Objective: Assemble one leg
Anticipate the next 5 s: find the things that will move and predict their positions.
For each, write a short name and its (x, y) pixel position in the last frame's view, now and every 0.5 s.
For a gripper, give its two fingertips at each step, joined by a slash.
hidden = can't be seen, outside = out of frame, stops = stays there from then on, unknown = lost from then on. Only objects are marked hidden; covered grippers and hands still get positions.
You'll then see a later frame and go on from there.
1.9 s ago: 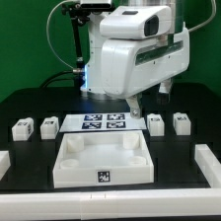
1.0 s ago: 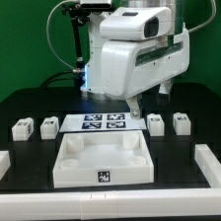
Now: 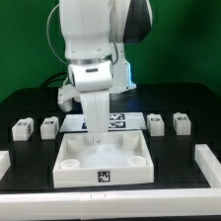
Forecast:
white square tabletop: (103, 157) (104, 157) (112, 158) (137, 162) (157, 167) (155, 170) stops
robot gripper: (98, 144)/(99, 127) (96, 147)/(97, 133) (100, 144)/(100, 139) (123, 147)/(122, 142) (141, 150)/(140, 145) (140, 153)/(139, 147) (141, 156)/(140, 144) (141, 159)/(139, 142) (140, 151)/(142, 133) (144, 122)/(160, 109) (151, 114)/(179, 105)

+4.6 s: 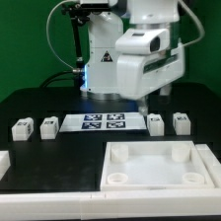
white table leg with tags: (182, 124) (182, 124) (182, 124) (182, 124) (182, 124) (182, 124) (183, 124) (187, 124) (186, 92) (191, 90) (197, 95)
robot gripper: (145, 115)/(164, 103) (153, 113)/(183, 105) (161, 112)/(202, 108) (165, 114)/(204, 110) (168, 119)/(207, 117) (169, 125)/(208, 124) (172, 129)/(204, 128) (178, 129)/(195, 128) (176, 95)/(196, 92) (178, 91)/(203, 87) (182, 95)/(210, 87)

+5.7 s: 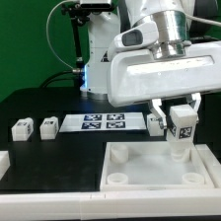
white table leg with tags: (181, 131) (181, 131) (188, 136) (195, 142) (198, 149) (197, 155) (197, 156) (197, 157) (198, 157) (198, 157) (199, 156)
robot gripper: (166, 128)/(194, 123) (166, 128)/(194, 123) (172, 134)/(201, 128) (179, 140)/(208, 133) (182, 146)/(211, 140) (178, 152)/(212, 145) (172, 155)/(219, 144) (180, 156)/(219, 142) (185, 156)/(219, 141) (182, 154)/(219, 140) (183, 151)/(218, 138)

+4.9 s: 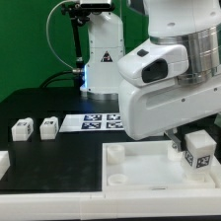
white square tabletop: (153, 171) (158, 167) (158, 166) (159, 171) stops
white table leg with tags: (199, 157) (201, 155) (194, 154) (200, 153) (198, 154) (198, 154) (198, 154) (198, 154) (199, 155) (202, 156) (205, 158)
robot gripper: (183, 151)/(219, 138) (184, 150)/(215, 139) (177, 144)/(208, 141) (189, 137)/(217, 142) (185, 137)/(219, 146) (177, 142)/(219, 145) (169, 148)/(219, 141) (176, 147)/(216, 141) (182, 145)/(214, 147) (185, 143)/(217, 152) (189, 142)/(219, 156)

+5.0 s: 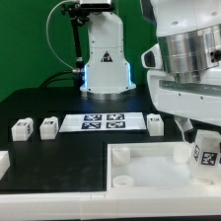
white table leg with tags: (205, 158) (205, 158) (204, 158) (200, 158) (200, 159) (201, 159) (202, 159) (201, 159) (199, 160) (201, 160) (201, 161)
robot gripper: (189, 142)/(219, 156) (185, 147)/(219, 154) (183, 151)/(219, 153) (188, 147)/(217, 157) (189, 148)/(215, 161) (179, 153)/(219, 158) (175, 157)/(219, 155) (184, 158)/(218, 154) (188, 151)/(208, 162) (194, 149)/(205, 166) (183, 151)/(219, 166)

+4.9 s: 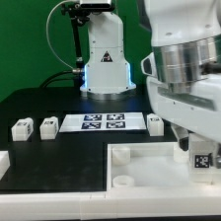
robot gripper: (185, 150)/(219, 168) (176, 155)/(219, 157) (190, 157)/(219, 154) (191, 152)/(215, 161) (193, 148)/(214, 166) (192, 149)/(217, 166) (184, 153)/(219, 162) (178, 159)/(219, 157) (184, 155)/(211, 163) (186, 152)/(210, 166) (185, 149)/(215, 169)

